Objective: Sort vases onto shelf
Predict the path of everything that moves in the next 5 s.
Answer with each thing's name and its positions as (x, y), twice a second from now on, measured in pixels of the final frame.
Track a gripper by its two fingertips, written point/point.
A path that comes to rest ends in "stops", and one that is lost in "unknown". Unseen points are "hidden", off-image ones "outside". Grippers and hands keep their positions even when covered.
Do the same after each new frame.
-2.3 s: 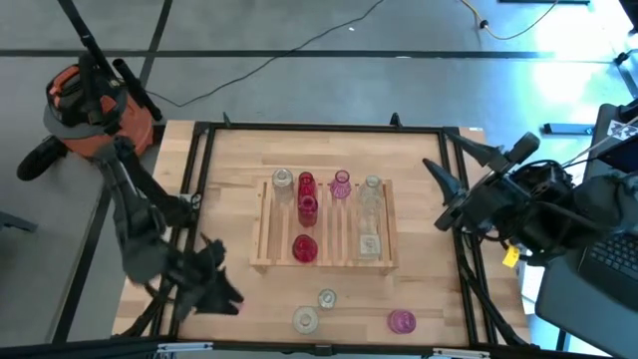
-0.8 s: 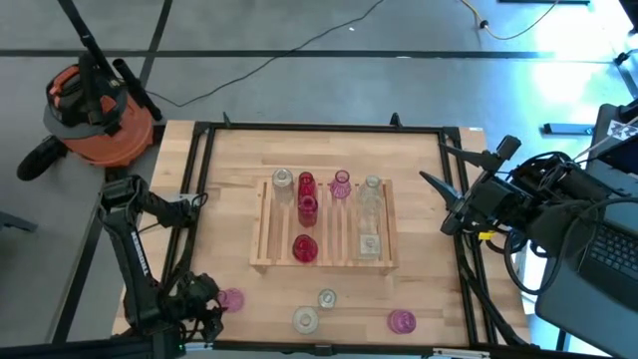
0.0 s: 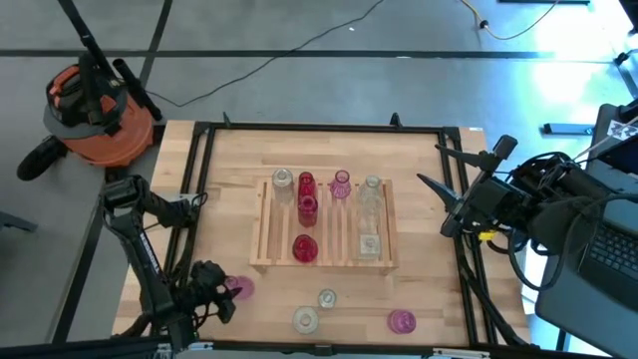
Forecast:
pink ribbed glass vase: (239, 287) (243, 285) (240, 293) (235, 284) (240, 251) (281, 203) (324, 194) (335, 185) stops
robot's left gripper: (236, 277)/(243, 286) (248, 266)/(254, 274) (244, 275)/(247, 279) (231, 263)/(234, 267) (240, 226)/(243, 231) (291, 180)/(292, 188) (341, 181)/(341, 189) (345, 170)/(345, 177) (349, 172)/(349, 180) stops
robot's right gripper: (420, 171)/(433, 149) (400, 166)/(410, 144) (390, 164)/(397, 142) (389, 164)/(397, 142) (389, 165)/(397, 143) (389, 172)/(395, 150) (391, 173)/(396, 151) (381, 193)/(383, 171) (344, 183)/(347, 163) (326, 199)/(325, 170) (327, 198)/(326, 170)

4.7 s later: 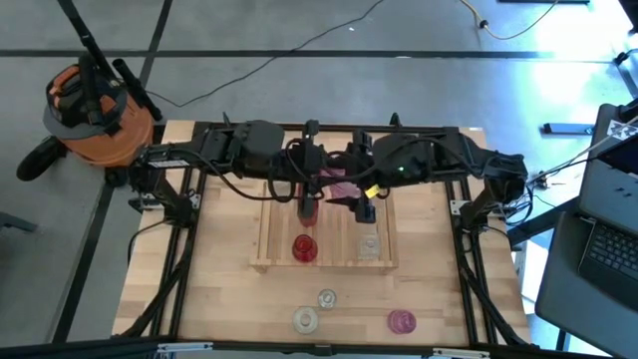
pink ribbed glass vase: (340, 186) (338, 182) (336, 174) (340, 150) (341, 139) (337, 146) (331, 158) (329, 166) (334, 166) (330, 174) (331, 183)
robot's left gripper: (350, 168)/(350, 176) (352, 171)/(352, 179) (338, 146)/(339, 157) (310, 119)/(312, 130) (317, 110)/(324, 133) (315, 114)/(323, 137) (309, 142)/(315, 157) (314, 160)/(314, 161) (316, 163)/(316, 163) (307, 169)/(307, 169) (308, 176)/(308, 176)
robot's right gripper: (326, 200)/(326, 168) (327, 193)/(326, 172) (328, 188)/(329, 168) (330, 148)/(341, 130) (324, 145)/(337, 128) (320, 148)/(333, 131) (319, 170)/(327, 151) (321, 172)/(327, 154) (320, 169)/(330, 144) (334, 166)/(348, 132) (343, 191)/(347, 154)

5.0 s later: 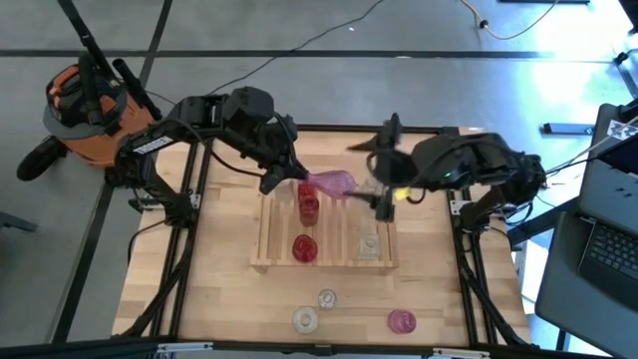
pink ribbed glass vase: (331, 183) (325, 191) (319, 197) (313, 203) (313, 206) (321, 206) (331, 206) (334, 212) (332, 223) (340, 216) (341, 211)
red bottle-shaped glass vase: (308, 210) (308, 210) (308, 210) (296, 211) (256, 220) (225, 232) (214, 239) stops
robot's left gripper: (308, 176)/(308, 176) (307, 189)/(307, 189) (306, 190)/(306, 190) (309, 190)/(309, 191) (315, 184)/(315, 187) (297, 157)/(297, 158) (271, 139)/(271, 141) (268, 144)/(268, 146) stops
robot's right gripper: (343, 191)/(347, 154) (316, 205)/(315, 176) (311, 210)/(309, 195) (308, 208)/(307, 202) (305, 210)/(304, 206) (320, 203)/(320, 198) (322, 200)/(323, 196) (331, 209)/(333, 206) (328, 220)/(331, 217) (335, 209)/(337, 206) (335, 205)/(338, 203)

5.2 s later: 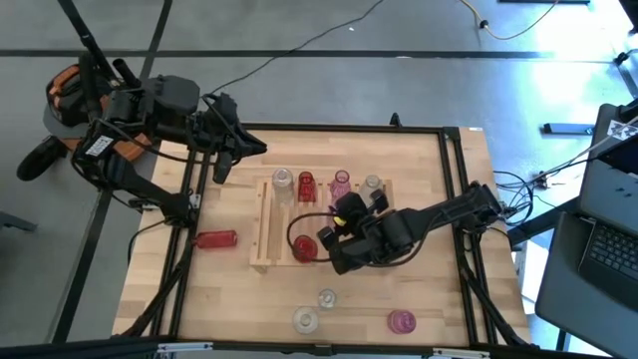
robot's left gripper: (266, 147)/(267, 149) (267, 147)/(267, 149) (267, 147)/(267, 149) (267, 147)/(267, 149) (252, 167)/(252, 169) (220, 191)/(221, 192) (209, 220)/(209, 221) (207, 231)/(209, 243) (208, 230)/(212, 244) (216, 232)/(219, 245) (219, 242)/(222, 254)
robot's right gripper: (335, 204)/(338, 202) (333, 205)/(339, 201) (333, 207)/(340, 201) (325, 206)/(345, 190) (325, 185)/(347, 165) (352, 164)/(372, 141) (363, 161)/(380, 135) (367, 157)/(385, 131) (366, 157)/(384, 132) (362, 166)/(378, 140) (361, 170)/(376, 143)

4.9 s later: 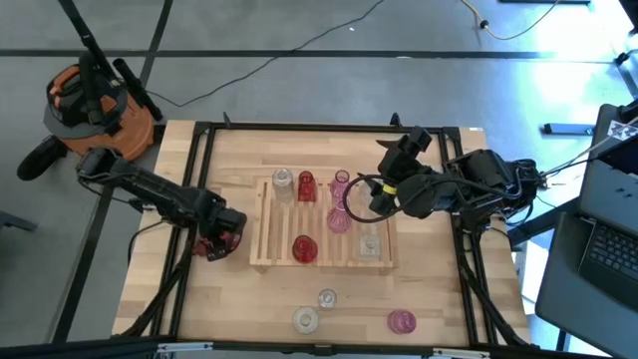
red bottle-shaped glass vase: (214, 245) (228, 256) (230, 258) (225, 253) (217, 248) (217, 224) (220, 176) (213, 134) (226, 118) (245, 113) (252, 115)
robot's left gripper: (215, 239)/(218, 251) (230, 250)/(234, 261) (228, 250)/(234, 260) (221, 243)/(232, 256) (219, 245)/(228, 254) (221, 225)/(232, 230) (232, 161)/(236, 164) (232, 126)/(224, 142) (220, 96)/(202, 110) (250, 91)/(232, 103) (267, 100)/(251, 113)
robot's right gripper: (361, 170)/(376, 144) (361, 170)/(376, 144) (361, 170)/(376, 144) (361, 170)/(376, 144) (361, 170)/(376, 143) (360, 169)/(375, 143) (351, 171)/(365, 142) (320, 157)/(334, 120) (301, 178)/(308, 134) (284, 188)/(290, 147) (282, 175)/(290, 135)

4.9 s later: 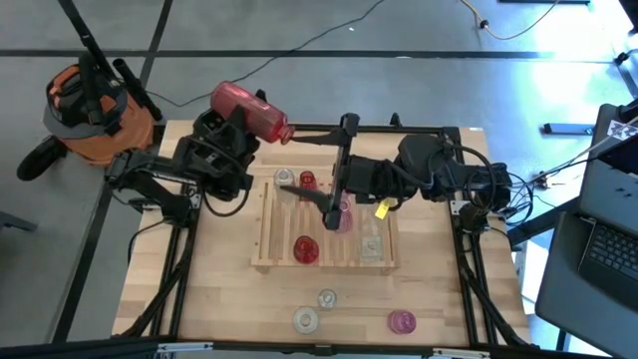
red bottle-shaped glass vase: (251, 113) (255, 126) (262, 140) (274, 157) (276, 154) (277, 149) (280, 147) (281, 142) (280, 136) (279, 132) (296, 127)
robot's left gripper: (265, 97)/(248, 110) (279, 125)/(260, 143) (290, 150)/(271, 171) (297, 164)/(278, 185) (290, 144)/(274, 167) (289, 134)/(274, 158) (293, 133)/(279, 156) (293, 132)/(279, 155) (293, 128)/(280, 151) (300, 117)/(285, 143) (293, 96)/(280, 121)
robot's right gripper: (282, 178)/(289, 138) (286, 179)/(293, 138) (298, 174)/(302, 142) (307, 183)/(306, 157) (333, 162)/(337, 134) (324, 163)/(330, 138) (319, 162)/(325, 137) (313, 154)/(318, 135) (315, 139)/(315, 138) (314, 139)/(314, 138) (328, 138)/(328, 138)

